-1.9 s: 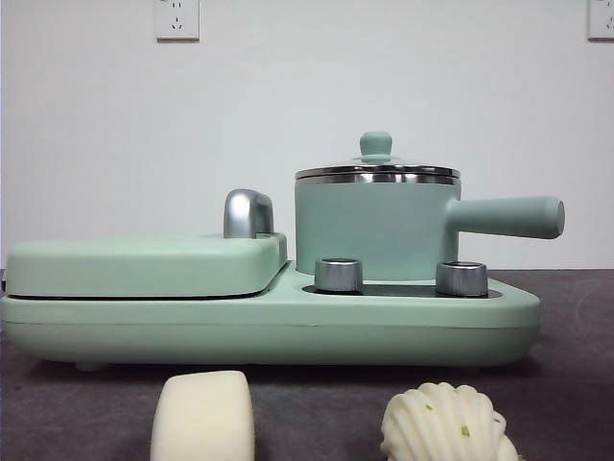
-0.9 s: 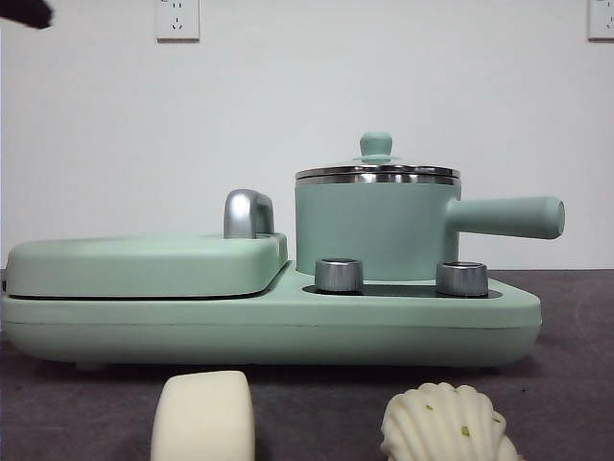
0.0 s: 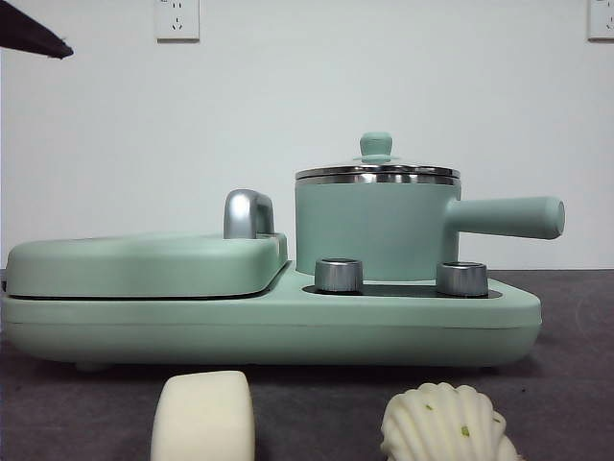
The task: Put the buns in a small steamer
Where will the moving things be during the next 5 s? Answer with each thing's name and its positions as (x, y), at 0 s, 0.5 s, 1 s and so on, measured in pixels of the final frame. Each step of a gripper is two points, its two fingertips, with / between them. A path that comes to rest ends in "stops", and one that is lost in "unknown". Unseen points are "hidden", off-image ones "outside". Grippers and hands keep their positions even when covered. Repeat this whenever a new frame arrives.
glass pot lid with green knob: (377, 161) (377, 161) (377, 161) (377, 161) (377, 161) (377, 161) (377, 161) (378, 159) (369, 120) (283, 122) (200, 131)
left gripper: (64, 56)/(72, 51) (74, 45)/(81, 42) (151, 49)/(181, 15) (234, 83)/(299, 2) (289, 102)/(358, 49) (320, 138)/(389, 110) (350, 153)/(402, 138) (363, 150)/(390, 145) (353, 105)/(381, 99) (272, 106)/(296, 101) (186, 116)/(208, 114)
right gripper: outside outside outside outside outside outside outside outside outside (512, 2)/(578, 42) (231, 138)/(363, 207)

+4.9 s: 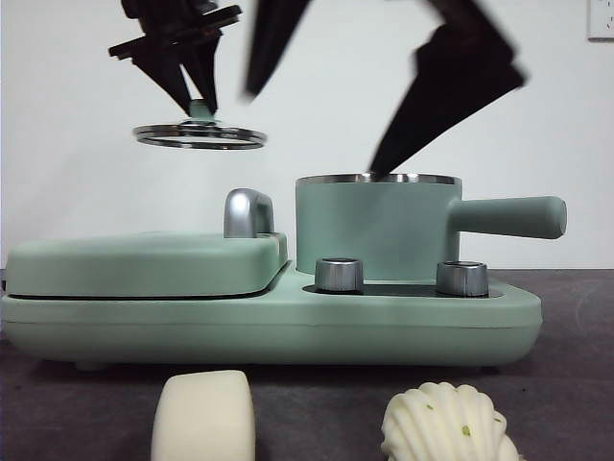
glass pot lid with green knob: (200, 131) hidden hidden (155, 134) (155, 134) (155, 134) (160, 135) (165, 135) (170, 134) stops
smooth white rectangular bun: (203, 426) (203, 422) (212, 348) (322, 111) hidden hidden hidden hidden hidden hidden hidden
ridged scallion flower bun: (449, 434) (449, 434) (449, 434) (449, 434) (449, 434) (449, 434) (449, 434) (449, 434) (449, 434) (446, 430) (388, 178)
left gripper: (191, 115)/(213, 113) (155, 118)/(178, 116) (149, 119)/(172, 117) (148, 120)/(171, 118) (148, 120)/(171, 118) (148, 120)/(171, 118) (151, 120)/(175, 118) (156, 120)/(180, 118) (160, 119)/(184, 118) stops
right gripper: (249, 95)/(373, 178) (118, 406)/(290, 390) (180, 327)/(250, 316) (309, 98)/(342, 104) (335, 177)/(367, 180) (315, 164)/(375, 174) (377, 88)/(461, 120) (465, 2)/(570, 59) (397, 363)/(540, 349) (407, 451)/(488, 425) (358, 169)/(429, 166)

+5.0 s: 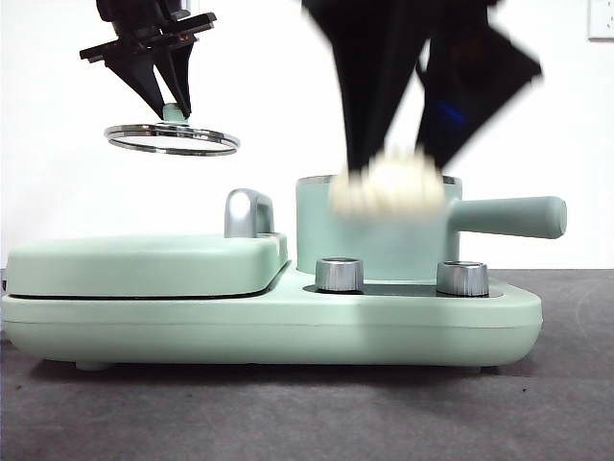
glass pot lid with green knob: (172, 134) (175, 134) (179, 134) (190, 134) (218, 132) (298, 122) (362, 114) (380, 126) (378, 141) (380, 155) (381, 159)
ridged scallion flower bun: (388, 185) (394, 69) hidden hidden hidden hidden hidden hidden hidden hidden hidden
left gripper: (163, 119)/(187, 118) (166, 119)/(190, 118) (171, 119)/(195, 117) (181, 118)/(205, 116) (208, 116)/(232, 113) (287, 103)/(312, 99) (347, 96)/(374, 90) (364, 110)/(392, 103) (364, 126)/(391, 120) (365, 142)/(393, 136) (366, 149)/(393, 143)
right gripper: (357, 177)/(430, 173) (382, 105)/(425, 114) (387, 192)/(429, 198) (409, 147)/(475, 156) (496, 21)/(587, 37) outside outside outside outside outside outside

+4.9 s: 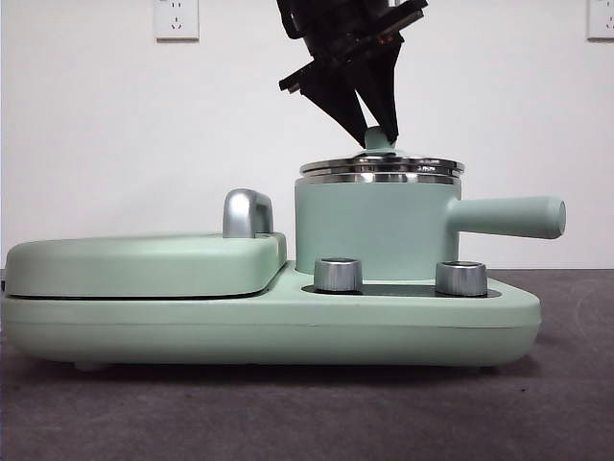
left gripper: (366, 148)/(393, 142) (364, 152)/(390, 146) (362, 151)/(390, 146) (354, 154)/(406, 138) outside outside (3, 21)/(10, 10) outside outside outside outside

